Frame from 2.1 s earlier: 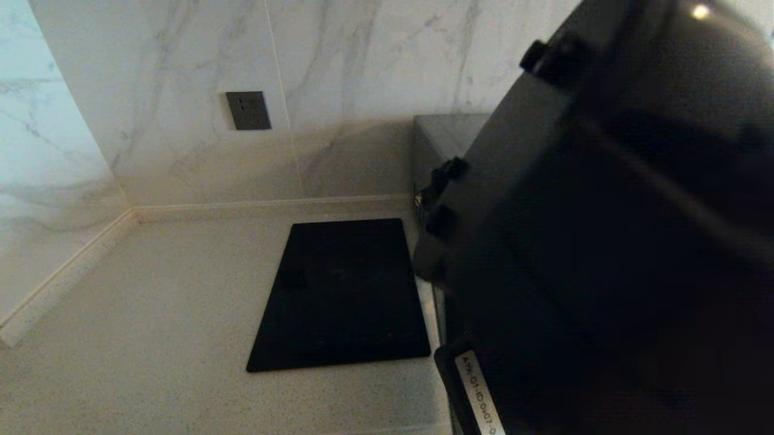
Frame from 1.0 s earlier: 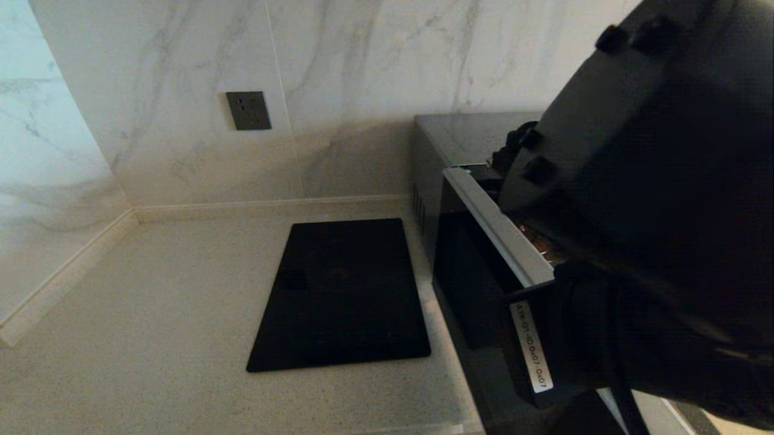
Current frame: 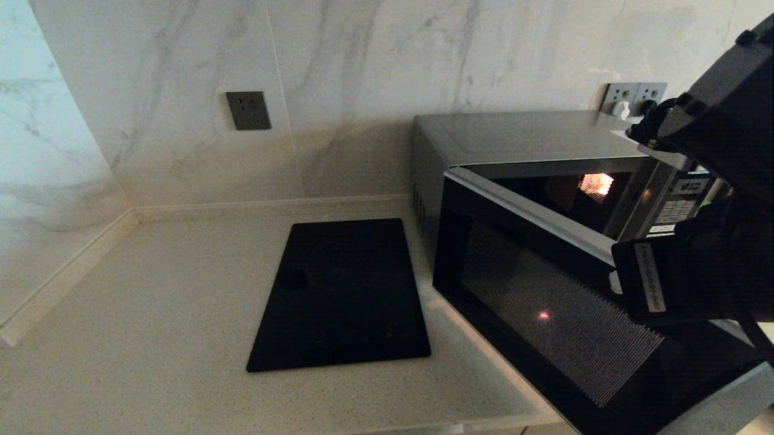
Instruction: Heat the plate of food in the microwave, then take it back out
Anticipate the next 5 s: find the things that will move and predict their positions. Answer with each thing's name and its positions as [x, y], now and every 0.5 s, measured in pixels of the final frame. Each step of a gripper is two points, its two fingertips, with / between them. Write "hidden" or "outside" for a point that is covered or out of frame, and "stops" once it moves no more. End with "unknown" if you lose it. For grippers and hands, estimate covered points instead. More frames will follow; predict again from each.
black glass microwave door: [577, 301] [579, 284] [580, 267] [571, 247] [562, 235] [557, 228] stops
robot's right gripper: [623, 278]/[626, 278] [647, 262]/[649, 262] [665, 247]/[667, 248] [671, 234]/[673, 234] [664, 205]/[666, 206] [637, 198]/[639, 198] [626, 185]/[627, 186] [631, 184]/[632, 185] [684, 207]/[686, 208] outside outside

